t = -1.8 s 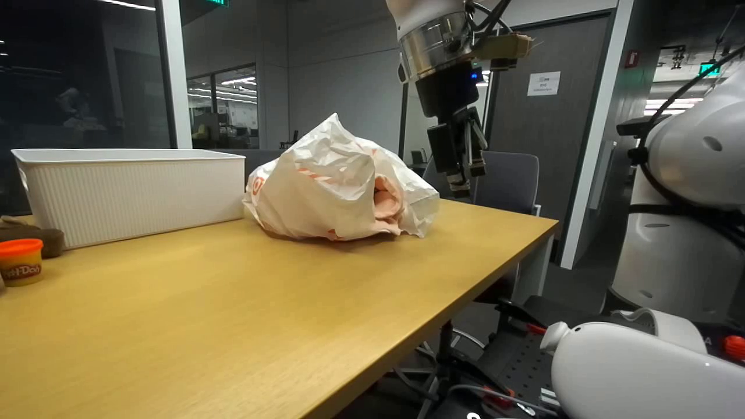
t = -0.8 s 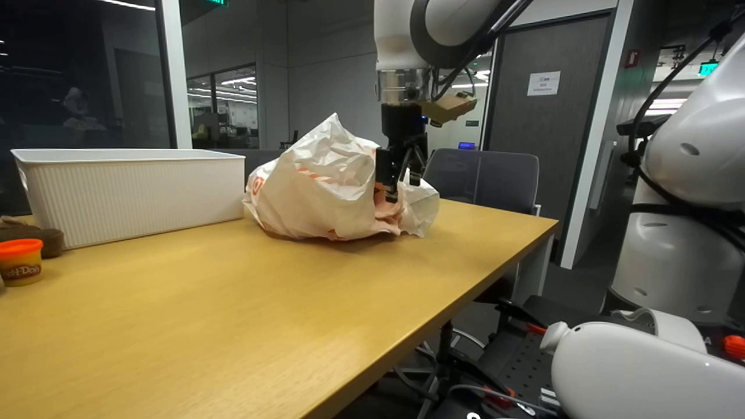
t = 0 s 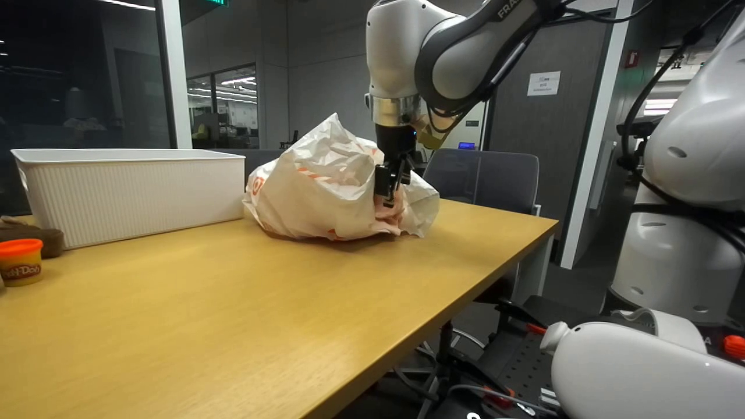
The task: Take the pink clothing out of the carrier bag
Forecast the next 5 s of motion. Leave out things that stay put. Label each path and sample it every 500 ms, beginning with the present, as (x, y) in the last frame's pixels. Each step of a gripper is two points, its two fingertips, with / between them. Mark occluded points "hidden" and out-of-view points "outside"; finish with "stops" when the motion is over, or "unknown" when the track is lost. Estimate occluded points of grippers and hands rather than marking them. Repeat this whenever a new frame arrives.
pale pink garment: (375, 206) (375, 206) (375, 207) (375, 209) (374, 211) (374, 210) (379, 205) (405, 198) (438, 190) (448, 195) (458, 199)
gripper: (403, 183)/(389, 205) (386, 181)/(369, 200) (381, 183)/(363, 202) (381, 196)/(364, 217) (376, 207)/(366, 218) (371, 211)/(370, 212) (376, 190)/(374, 191) (412, 166)/(411, 167) (458, 135)/(457, 137) (467, 128)/(466, 130) (480, 136)/(478, 138)

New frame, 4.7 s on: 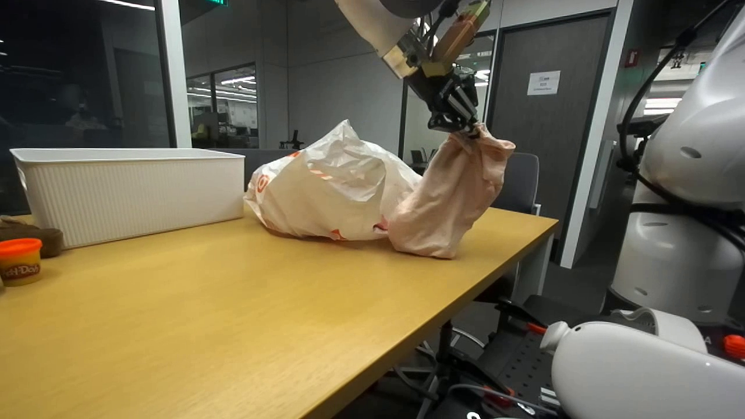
pale pink garment: (451, 197) (461, 200) (470, 206) (476, 211) (474, 217) stops
gripper: (477, 133)/(476, 136) (483, 136)/(481, 138) (489, 154)/(488, 156) (498, 158)/(492, 165) (469, 152)/(445, 171) (430, 152)/(398, 170) (394, 178)/(364, 190) (388, 205)/(361, 214) (380, 213)/(355, 223) (372, 218)/(352, 230) (364, 227)/(357, 231)

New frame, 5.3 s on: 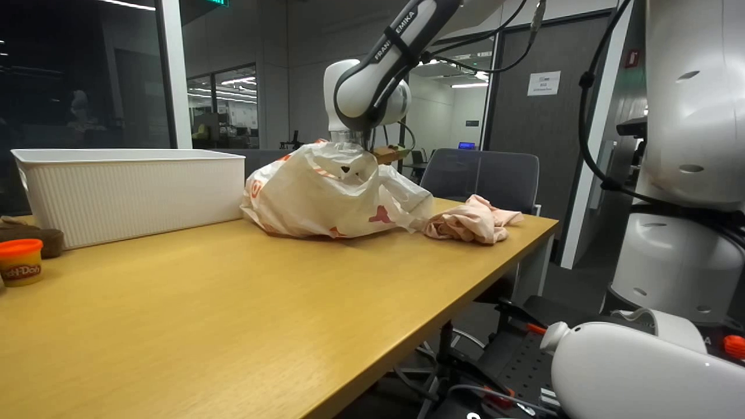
white plastic carrier bag: (332, 194) (335, 191) (353, 192) (376, 199) (390, 206) (401, 207) (403, 206) (397, 205) stops
dark pink garment: (360, 213) (365, 209) (395, 198) (445, 183) (463, 179) (463, 168) (476, 177) (487, 198) (489, 209) stops
gripper: (360, 227)/(359, 227) (361, 204)/(361, 204) (397, 172)/(396, 172) (454, 150)/(453, 150) (469, 136)/(469, 137) (473, 120)/(473, 121) (484, 130)/(484, 131) (497, 124)/(485, 138) (474, 98)/(444, 122) (461, 61)/(419, 82) (444, 61)/(399, 71)

